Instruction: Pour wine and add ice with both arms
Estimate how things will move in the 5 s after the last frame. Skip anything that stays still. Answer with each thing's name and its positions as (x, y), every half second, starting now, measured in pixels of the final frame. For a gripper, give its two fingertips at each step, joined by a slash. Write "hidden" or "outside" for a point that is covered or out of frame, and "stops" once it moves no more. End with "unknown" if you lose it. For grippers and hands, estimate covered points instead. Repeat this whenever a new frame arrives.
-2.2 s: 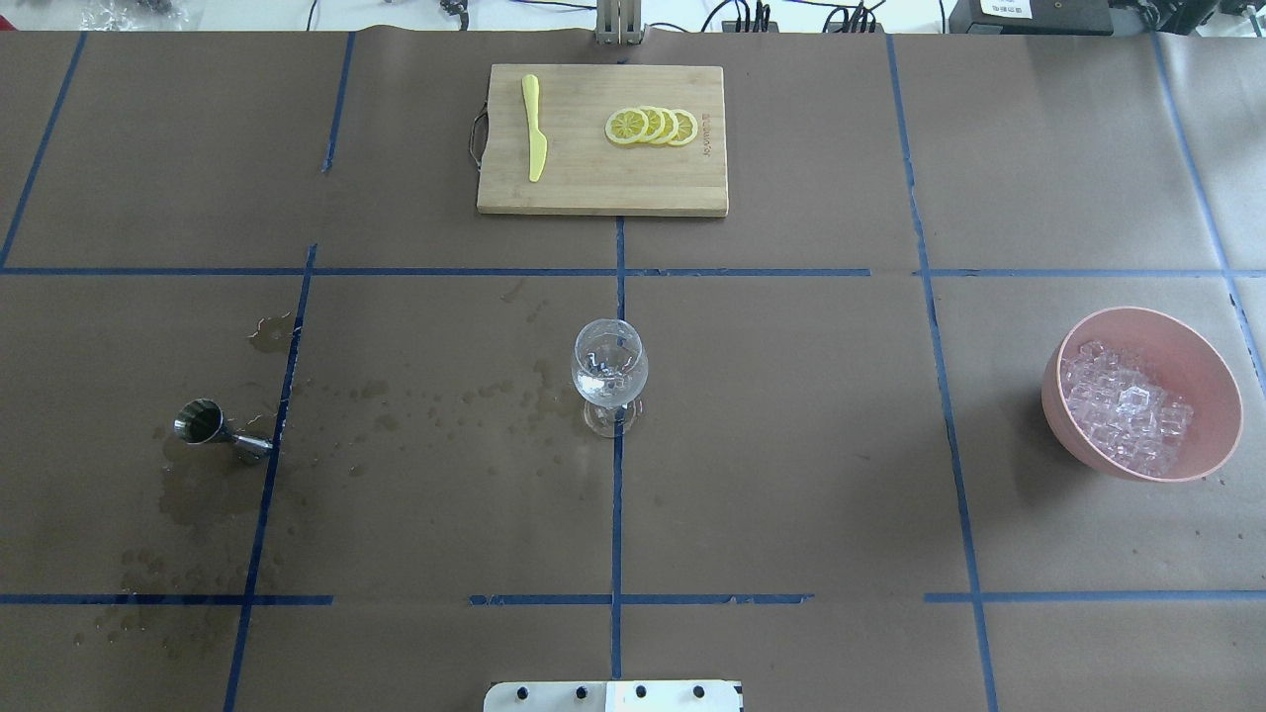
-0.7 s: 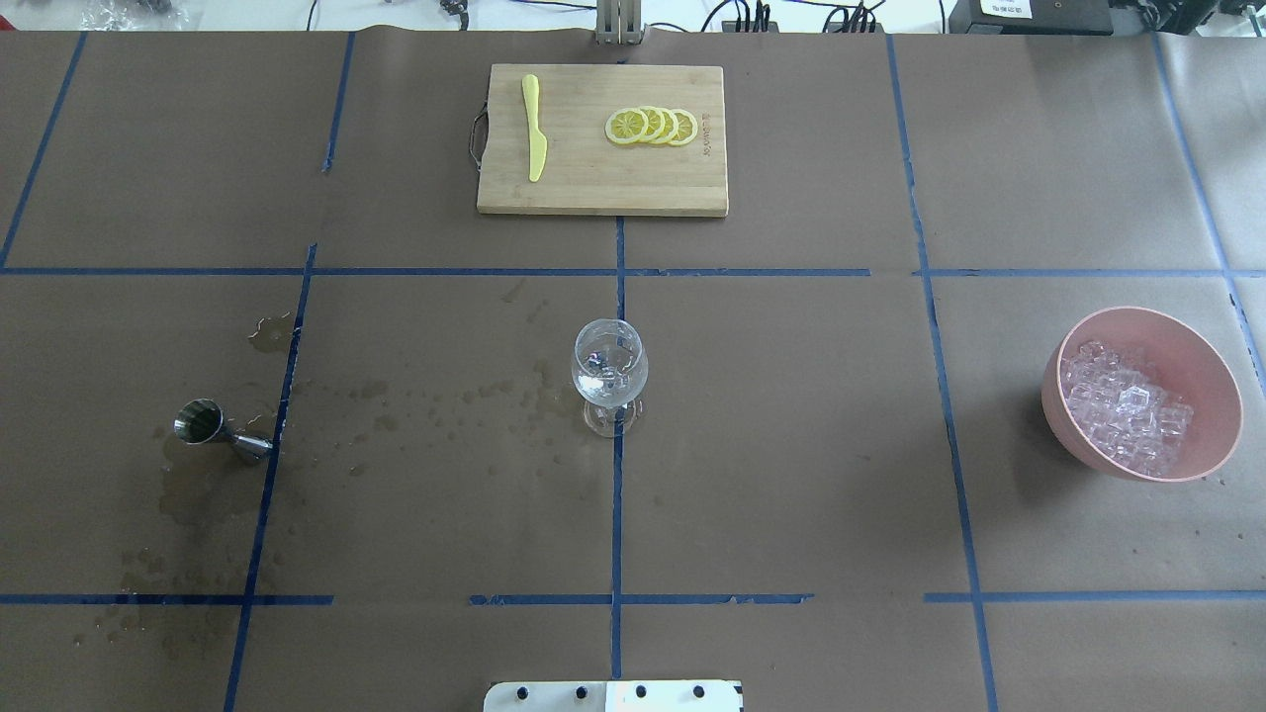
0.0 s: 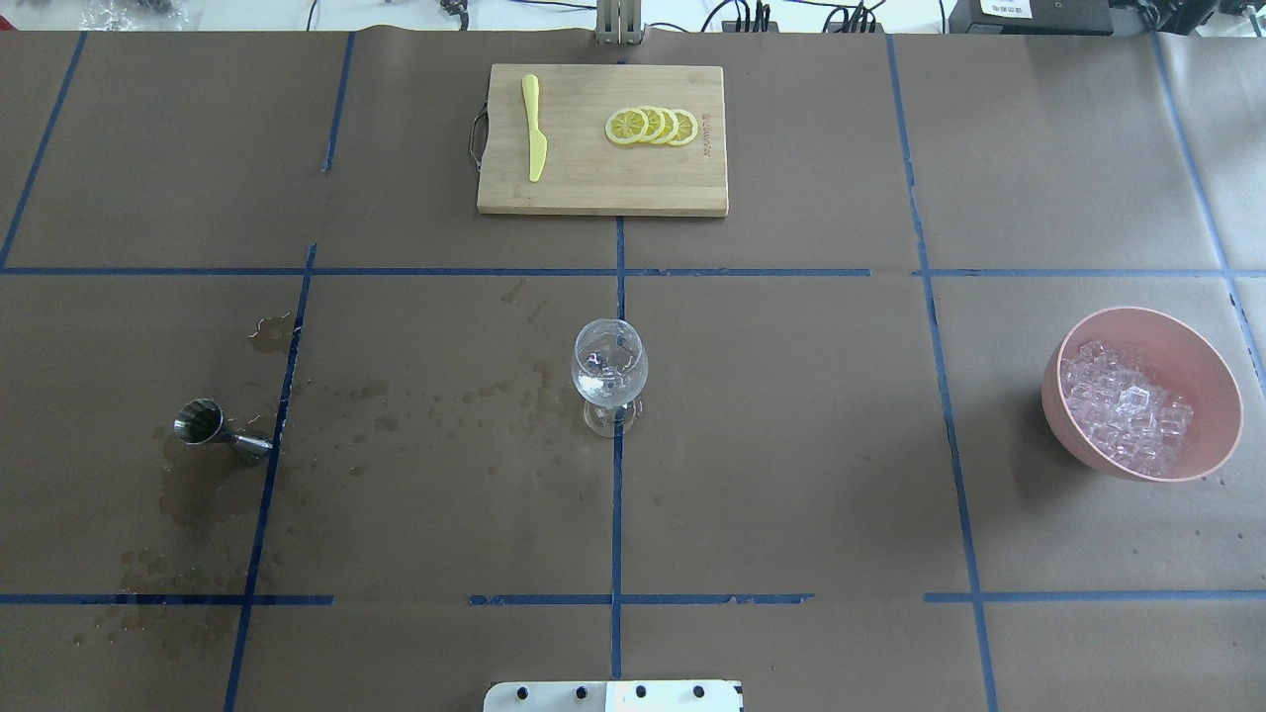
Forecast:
robot's left gripper: outside outside (5, 179)/(75, 227) (135, 268)/(210, 301) (168, 355)/(246, 377) (168, 389)/(245, 407) (173, 409)/(248, 426) (189, 419)/(252, 433) (216, 427)/(249, 435) stops

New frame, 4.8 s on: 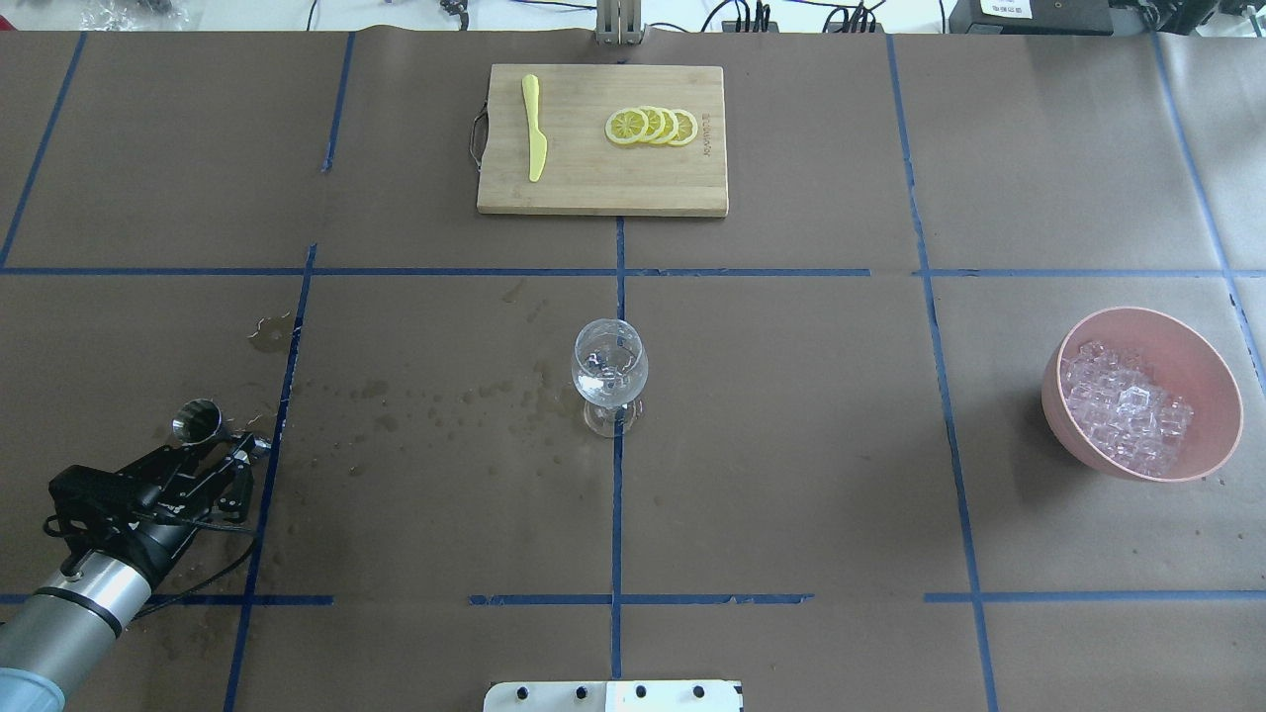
steel jigger: (220, 429) (220, 429) (220, 428) (232, 419) (243, 409) (285, 393) (333, 379) (438, 353) (486, 345) (533, 337) (546, 328)
robot's left gripper: (220, 431)/(251, 438) (218, 427)/(249, 434) (221, 426)/(247, 432) (229, 423)/(245, 427) (240, 409)/(256, 416) (302, 381)/(319, 391) (389, 353)/(407, 364) (481, 338)/(499, 349) (533, 341)/(549, 354) (533, 328)/(548, 341) (531, 306)/(544, 319)

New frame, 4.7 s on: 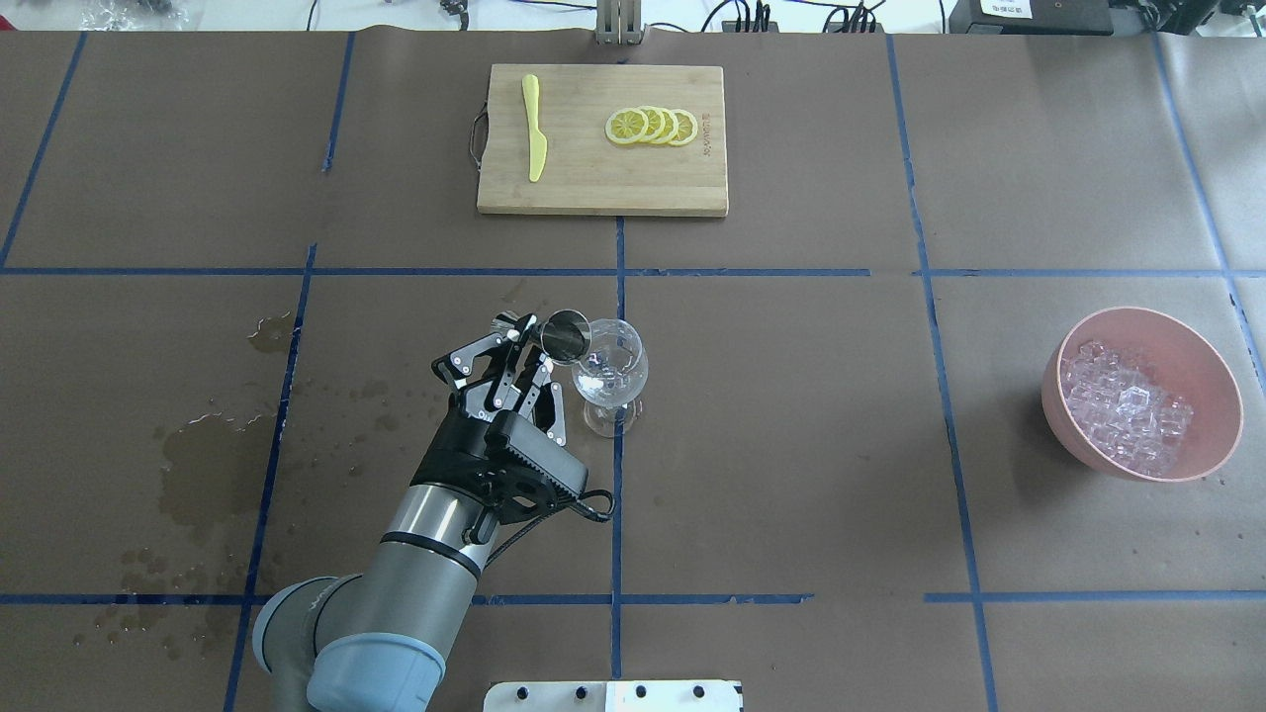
steel jigger: (548, 334) (545, 325) (542, 315) (538, 307) (535, 301) (534, 292) (536, 284) (534, 272) (501, 262) (430, 278) (349, 302)
robot's left gripper: (531, 320)/(545, 333) (533, 301)/(546, 315) (537, 295)/(546, 309) (534, 289)/(541, 303) (530, 283)/(535, 297) (527, 275)/(529, 288) (535, 265)/(535, 278) (532, 256)/(534, 269) (505, 235)/(512, 250) (439, 250)/(449, 263) (315, 281)/(327, 295)

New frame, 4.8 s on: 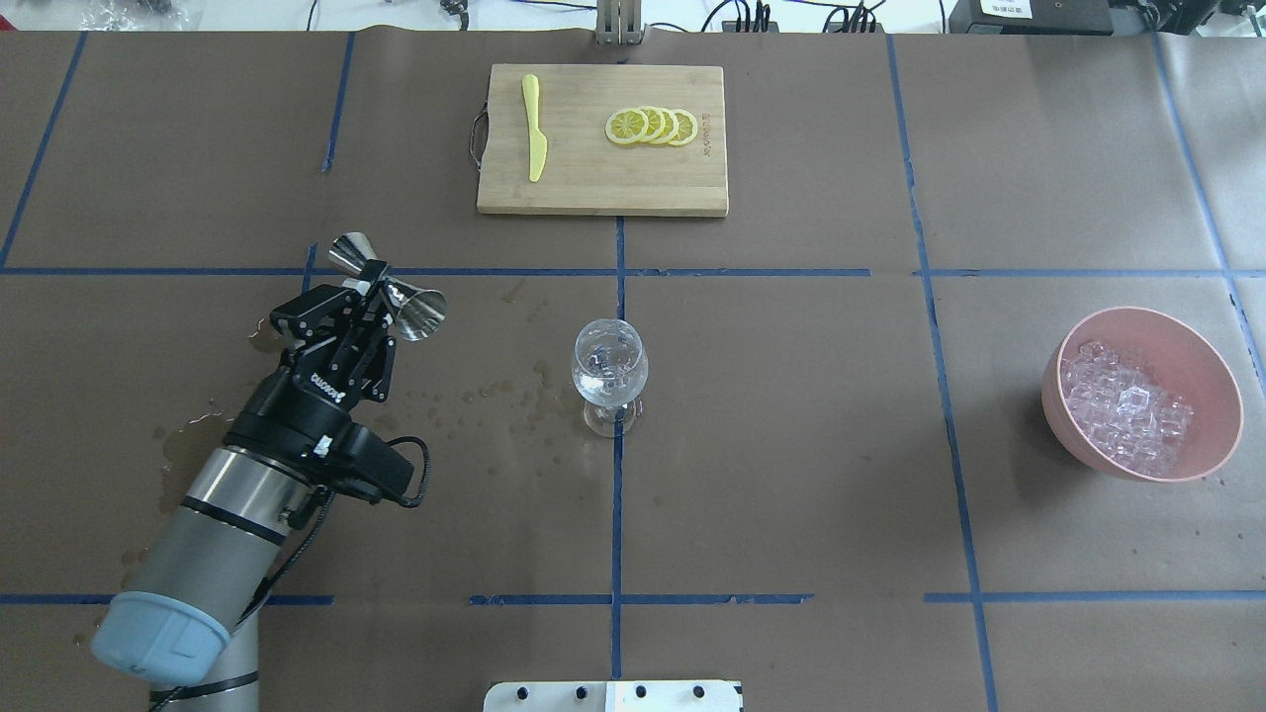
steel jigger: (388, 287) (293, 324) (199, 361) (165, 385) (186, 400) (207, 414) (219, 419) stops
robot's left gripper: (376, 268)/(387, 281) (238, 303)/(253, 317) (167, 343)/(184, 358) (179, 382)/(194, 396) (196, 407)/(209, 418) (221, 415)/(234, 424) (234, 417)/(246, 425) (241, 417)/(254, 425) (236, 414)/(256, 427) (204, 397)/(259, 434) (184, 371)/(246, 405)

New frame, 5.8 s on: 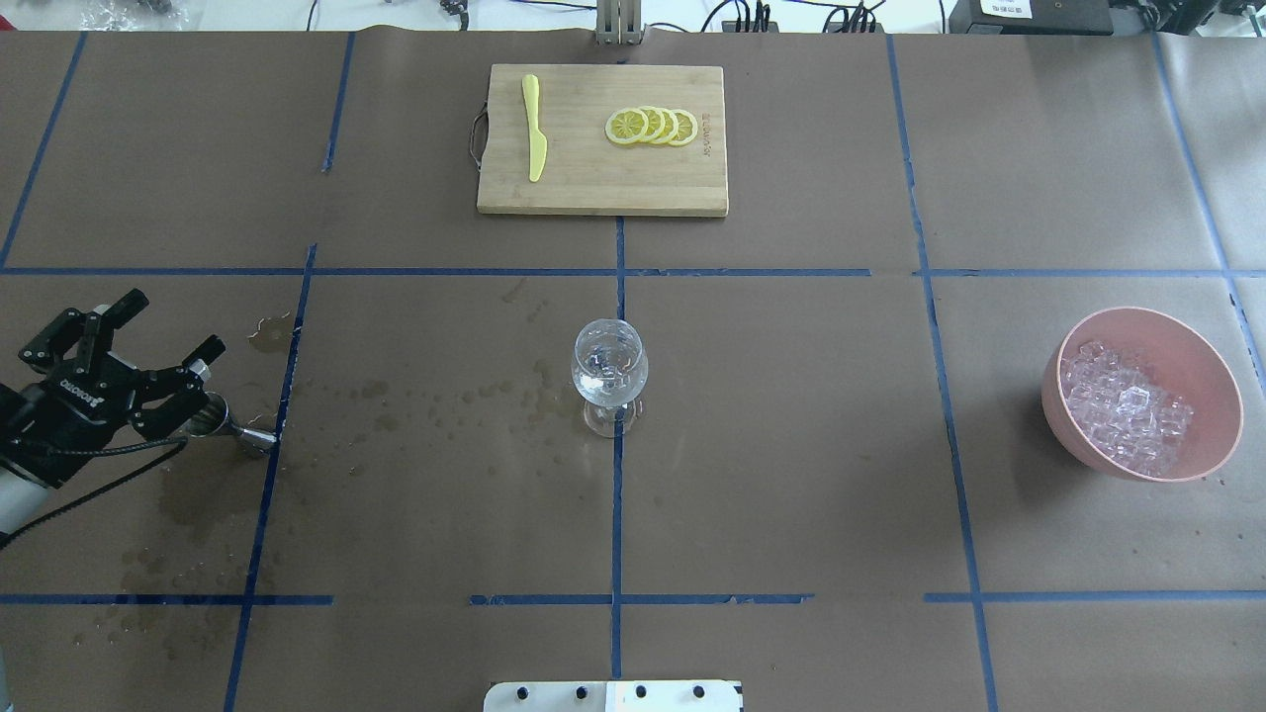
robot's left gripper: (146, 290)/(218, 334) (38, 156)/(115, 215) outside outside outside outside outside outside stops
robot's right gripper: outside outside outside outside outside outside outside (1249, 346)/outside (1143, 381)/(1220, 377) (1109, 406)/(1176, 400) (1110, 407)/(1169, 401)

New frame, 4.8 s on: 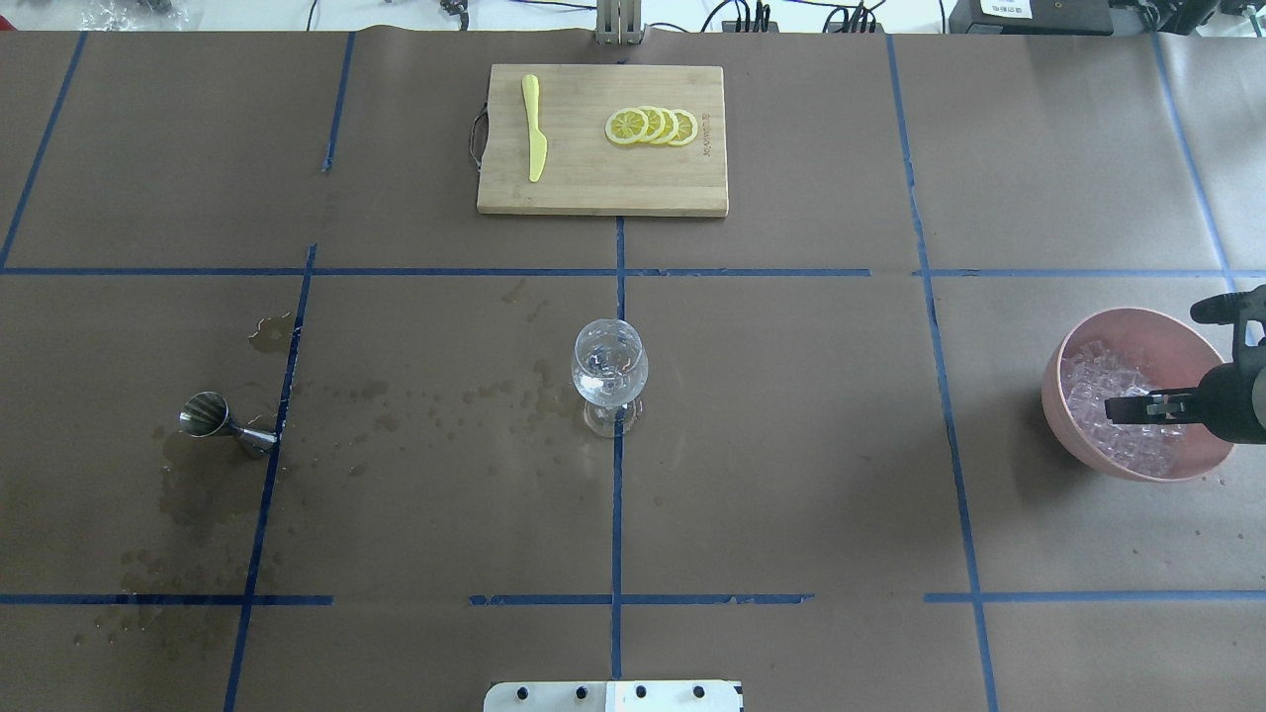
clear ice cube: (1132, 400) (1132, 400) (1130, 395) (1106, 343) (958, 255) (764, 233) hidden hidden hidden hidden (609, 368)
robot's right gripper: (1108, 408)/(1171, 402) (1117, 404)/(1153, 400) (1121, 394)/(1139, 392) (1097, 348)/(1115, 347) (945, 262)/(965, 261) (768, 253)/(791, 253) (631, 289)/(654, 288) (588, 326)/(610, 325) (595, 355)/(617, 354) (586, 368)/(636, 364) (591, 363)/(689, 357)

